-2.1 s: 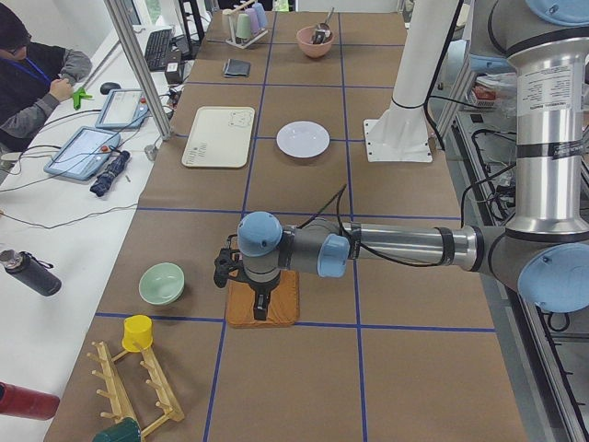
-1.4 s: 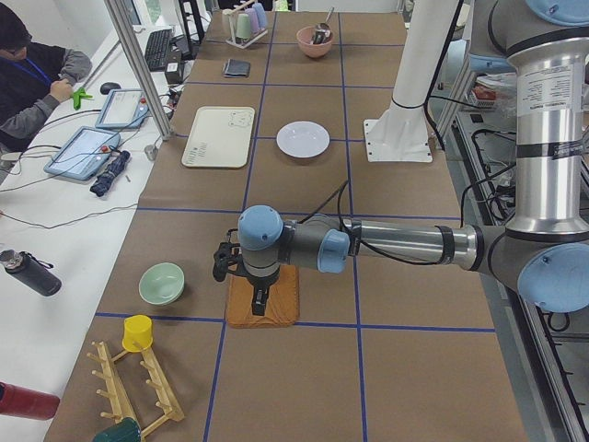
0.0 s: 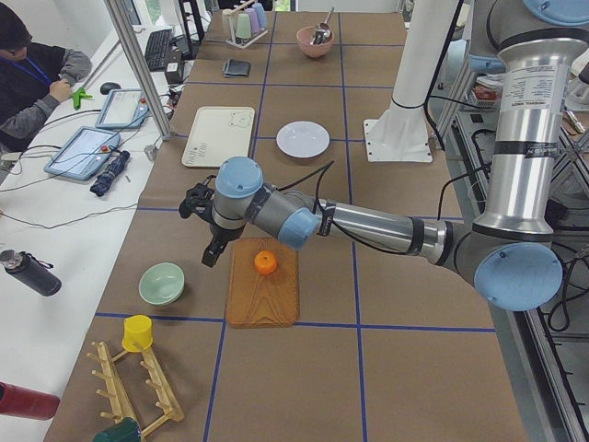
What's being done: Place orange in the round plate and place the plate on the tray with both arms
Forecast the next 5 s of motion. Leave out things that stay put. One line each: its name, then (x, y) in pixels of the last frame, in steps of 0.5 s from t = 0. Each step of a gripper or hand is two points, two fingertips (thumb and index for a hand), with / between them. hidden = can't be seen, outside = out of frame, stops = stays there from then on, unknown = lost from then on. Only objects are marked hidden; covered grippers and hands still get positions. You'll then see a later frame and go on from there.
orange: (266, 262) (266, 262) (266, 262) (266, 262) (266, 262) (263, 250) (260, 234) (260, 197) (272, 150) (295, 132) (295, 136)
robot's left gripper: (212, 263)/(230, 236) (232, 252)/(245, 228) (260, 261)/(269, 238) (263, 268)/(271, 246) (257, 274)/(265, 252) (257, 277)/(265, 257) (257, 259)/(264, 243) (243, 207)/(248, 192) (269, 153)/(269, 142) (294, 142)/(292, 133) (297, 144)/(296, 134)
robot's right gripper: (273, 8)/(271, 1) (277, 32)/(278, 26) (288, 50)/(290, 43) (289, 52)/(292, 45) (289, 53)/(292, 46) (289, 54)/(292, 47) (289, 56)/(291, 48) (287, 66)/(291, 61) (287, 69)/(293, 67) stops

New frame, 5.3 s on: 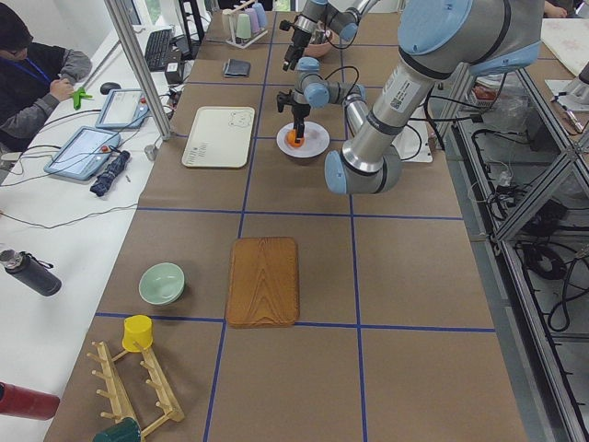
robot's left gripper: (297, 144)/(296, 132) (280, 140)/(282, 126) (239, 177)/(248, 162) (220, 228)/(232, 209) (213, 297)/(225, 267) (220, 305)/(230, 273) stops
robot's right gripper: (287, 73)/(293, 72) (288, 75)/(296, 76) (297, 87)/(306, 90) (307, 97)/(316, 100) (315, 110)/(324, 114) (319, 124)/(326, 127) (320, 130)/(325, 132) (318, 130)/(320, 131) (314, 132)/(317, 133) (310, 131)/(315, 134) (308, 133)/(312, 135)

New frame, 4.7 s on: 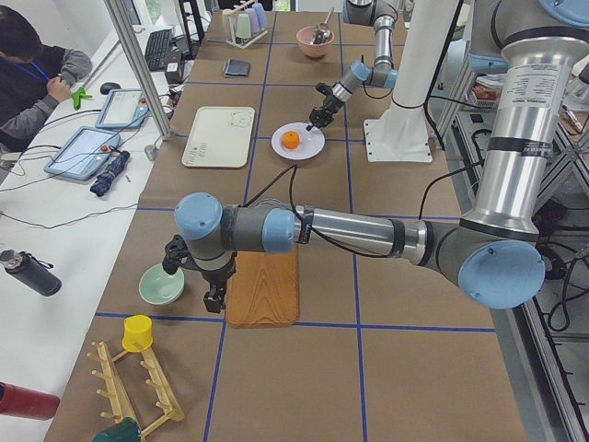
orange: (290, 140) (287, 140) (280, 138) (267, 127) (252, 117) (226, 123) (209, 128) (210, 131) stops
round white plate: (298, 141) (295, 141) (288, 138) (274, 127) (260, 117) (232, 124) (214, 130) (216, 133) stops
robot's left gripper: (221, 307)/(232, 274) (222, 307)/(232, 274) (231, 310)/(240, 277) (245, 315)/(253, 281) (264, 319)/(270, 285) stops
robot's right gripper: (309, 132)/(314, 134) (309, 134)/(311, 135) (305, 127)/(306, 128) (299, 118)/(299, 118) (277, 105)/(278, 105) (246, 115)/(246, 115) (230, 119)/(231, 120) (240, 120)/(247, 125) (260, 123)/(268, 118) (266, 104)/(268, 92) (269, 69)/(266, 58)

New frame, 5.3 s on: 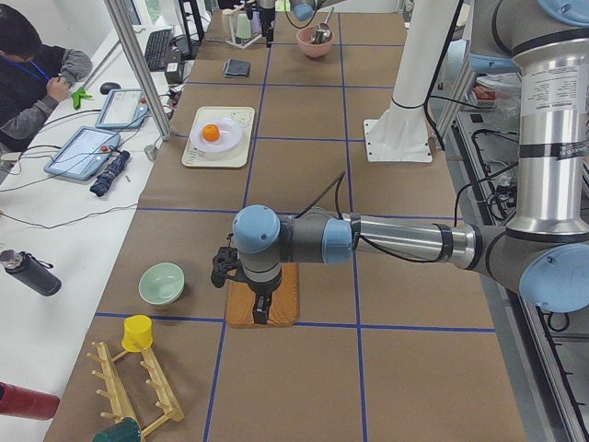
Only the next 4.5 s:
human hand on the left: (63, 79)/(70, 87) (64, 79)/(70, 87) (64, 79)/(70, 87) (65, 78)/(70, 87) (66, 78)/(71, 87) (66, 78)/(72, 87) (66, 78)/(72, 87) (69, 80)/(76, 88) (75, 85)/(82, 92) (79, 88)/(87, 95)
robot's left gripper: (264, 317)/(271, 284) (266, 319)/(272, 286) (268, 323)/(274, 289) (269, 325)/(275, 290) stops
robot's right gripper: (271, 51)/(267, 41) (281, 22)/(277, 14) (296, 12)/(293, 4) stops

